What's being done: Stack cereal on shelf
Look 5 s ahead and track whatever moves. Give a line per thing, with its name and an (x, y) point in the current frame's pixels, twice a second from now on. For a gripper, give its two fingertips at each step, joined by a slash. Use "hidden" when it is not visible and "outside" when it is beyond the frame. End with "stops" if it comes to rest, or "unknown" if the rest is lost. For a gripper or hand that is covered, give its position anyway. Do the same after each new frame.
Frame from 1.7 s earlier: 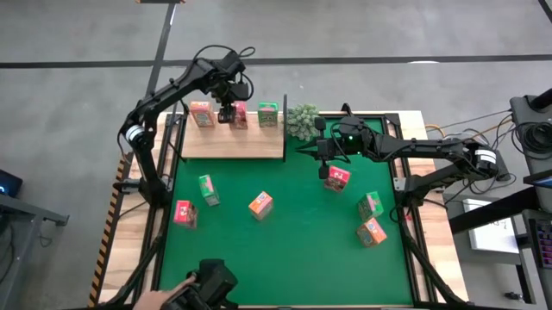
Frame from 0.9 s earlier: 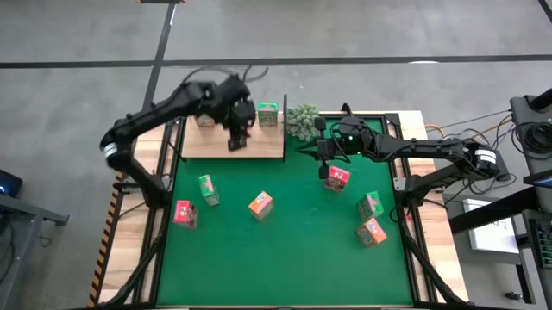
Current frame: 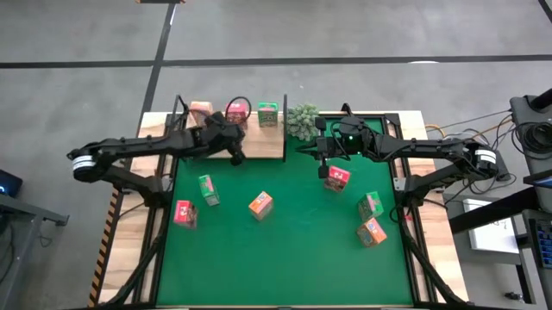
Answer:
robot's left gripper: (239, 131)/(242, 137) (245, 128)/(245, 128) (245, 126)/(245, 126) (243, 123)/(243, 123) (239, 126)/(239, 126) (235, 122)/(235, 122) (243, 125)/(243, 125) (244, 121)/(244, 121) (244, 115)/(244, 115) (244, 119)/(244, 119) (258, 152)/(258, 152)

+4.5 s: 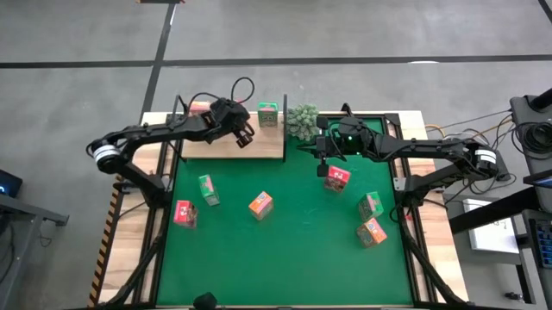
robot's left gripper: (244, 119)/(244, 119) (258, 152)/(258, 152) (243, 171)/(243, 171) (229, 164)/(229, 164) (223, 159)/(223, 159) (223, 159)/(223, 159) (223, 159)/(223, 159) (223, 159)/(223, 159) (223, 159)/(223, 159) (222, 158)/(222, 158) (211, 154)/(211, 154)
robot's right gripper: (296, 147)/(296, 147) (295, 150)/(295, 150) (290, 162)/(290, 162) (283, 170)/(283, 170) (270, 180)/(270, 180) (263, 195)/(261, 191) (264, 204)/(258, 188) (265, 209)/(258, 194) (264, 207)/(259, 196) (256, 202)/(252, 190) (248, 180)/(246, 167)

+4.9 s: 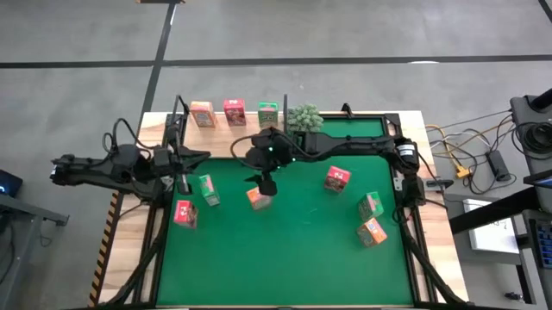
orange cereal box: (259, 198) (259, 198) (260, 198) (260, 198) (260, 197) (252, 187) (238, 166) (229, 152) (226, 146) (223, 139) (222, 140)
robot's left gripper: (211, 153)/(211, 153) (211, 154)/(211, 154) (211, 155)/(211, 155) (211, 155)/(211, 155) (211, 155)/(211, 155) (211, 155)/(211, 155) (200, 149)/(200, 149) stops
robot's right gripper: (245, 180)/(243, 167) (252, 191)/(249, 173) (264, 201)/(259, 183) (261, 201)/(257, 187) (261, 199)/(258, 189) (253, 193)/(252, 184) (237, 165)/(237, 156) (228, 145)/(229, 136) (227, 141)/(228, 133) (228, 144)/(229, 132) (234, 143)/(235, 128)

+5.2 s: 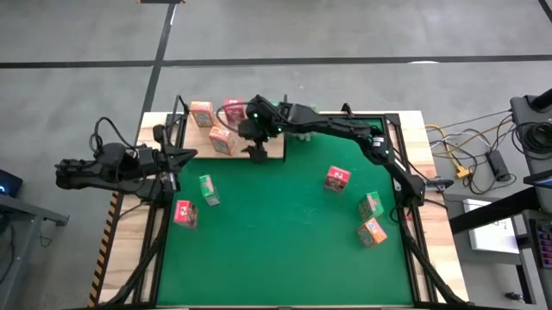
orange cereal box: (222, 140) (222, 140) (222, 140) (222, 140) (222, 140) (222, 140) (222, 140) (221, 140) (218, 139) (208, 135) (204, 131)
robot's left gripper: (199, 151)/(199, 151) (213, 156)/(213, 156) (224, 149)/(224, 149) (219, 150)/(219, 150) (217, 141)/(217, 141) (219, 125)/(219, 137) (225, 128)/(224, 143) (222, 131)/(221, 145) (222, 133)/(221, 143) (209, 129)/(208, 138) (201, 123)/(201, 132)
robot's right gripper: (242, 151)/(241, 138) (258, 183)/(255, 170) (274, 181)/(271, 168) (286, 171)/(284, 157) (289, 160)/(288, 146) (293, 157)/(291, 143) stops

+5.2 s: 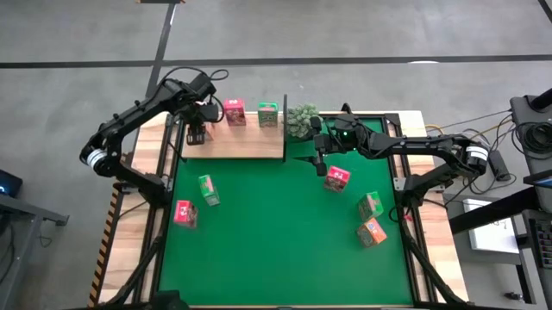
robot's left gripper: (202, 123)/(202, 131) (201, 126)/(201, 134) (201, 124)/(202, 132) (201, 124)/(202, 132) (199, 120)/(200, 131) (198, 115)/(200, 125) (190, 120)/(190, 120) (189, 121)/(189, 121) (187, 120)/(187, 120) (194, 128)/(194, 128) (192, 126)/(192, 126)

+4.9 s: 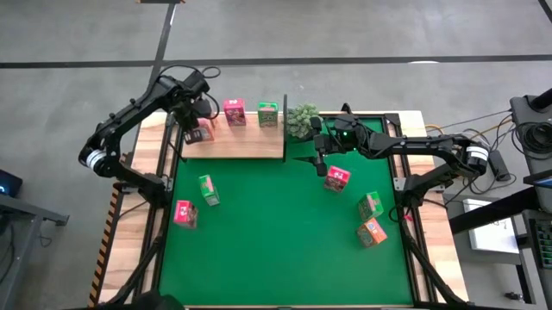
robot's left gripper: (193, 127)/(193, 127) (191, 124)/(191, 124) (193, 122)/(193, 122) (229, 136)/(229, 136) (243, 185)/(243, 185) stops
robot's right gripper: (293, 157)/(291, 144) (293, 157)/(291, 144) (293, 157)/(291, 144) (291, 168)/(289, 154) (296, 184)/(297, 171) (341, 193)/(349, 184) (362, 199)/(377, 189) (367, 208)/(381, 199) stops

